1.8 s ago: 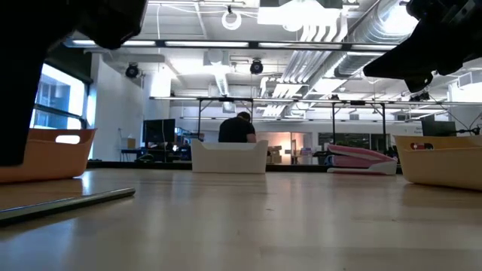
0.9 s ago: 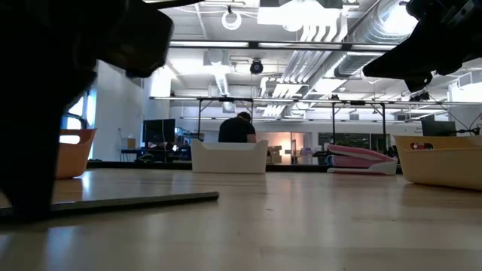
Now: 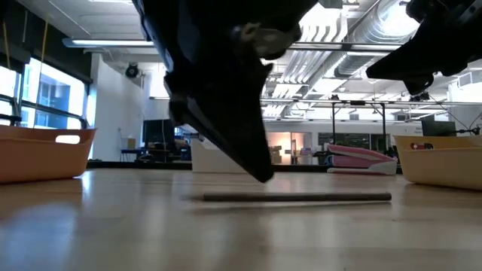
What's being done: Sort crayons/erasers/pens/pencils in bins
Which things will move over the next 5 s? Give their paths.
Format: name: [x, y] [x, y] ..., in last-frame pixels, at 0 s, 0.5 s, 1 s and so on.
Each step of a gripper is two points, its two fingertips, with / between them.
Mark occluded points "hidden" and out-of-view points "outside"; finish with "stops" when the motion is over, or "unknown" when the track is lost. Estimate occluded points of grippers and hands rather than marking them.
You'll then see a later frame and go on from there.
black pencil: [291, 197] [290, 199] [290, 199] [289, 198] [283, 189] [268, 157] [247, 114] [246, 107] [217, 126] hidden hidden
robot's left gripper: [277, 180]/[278, 180] [300, 174]/[300, 174] [282, 142]/[282, 142] [245, 133]/[245, 133] [260, 127]/[261, 124] [258, 115]/[259, 107] [255, 127]/[257, 121] [250, 129]/[249, 126] [234, 139]/[234, 139] [153, 127]/[153, 127] [59, 112]/[59, 112]
robot's right gripper: [367, 72]/[367, 72] [377, 93]/[374, 96] [400, 170]/[382, 171] [377, 201]/[373, 199] [369, 197]/[369, 197] [355, 164]/[355, 164] [342, 131]/[342, 131] [337, 123]/[337, 124] [350, 120]/[340, 126] [370, 97]/[365, 99] [349, 94]/[348, 94]

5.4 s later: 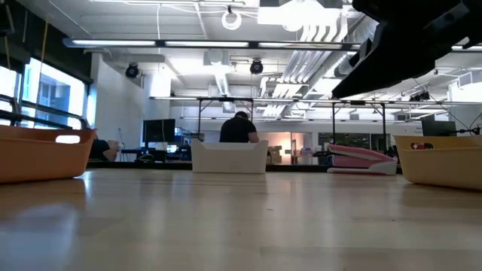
orange plastic bin: [43, 154] [43, 154] [44, 145] [47, 143] [48, 148] [49, 152] [50, 155] stops
robot's left gripper: outside [9, 131]/[9, 131] [8, 157]/[8, 158] [6, 154]/[10, 155] [2, 148]/[9, 149] [27, 108]/[29, 107] [130, 90]/[130, 90] [130, 132]/[130, 132] [119, 132]/[119, 132] [176, 73]/[176, 73] [164, 65]/[164, 65]
robot's right gripper: [336, 93]/[336, 93] [330, 91]/[330, 91] [330, 90]/[330, 90] [329, 90]/[329, 90] [329, 91]/[329, 91] [340, 86]/[340, 86] [306, 93]/[306, 93] [302, 97]/[302, 97] [303, 100]/[303, 100] [318, 85]/[318, 85] [351, 85]/[351, 85]

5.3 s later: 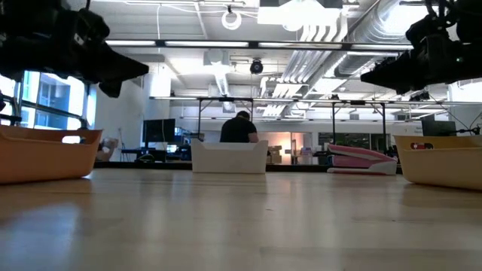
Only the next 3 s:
robot's left gripper: [152, 70]/[152, 70] [136, 70]/[136, 70] [130, 66]/[130, 66] stops

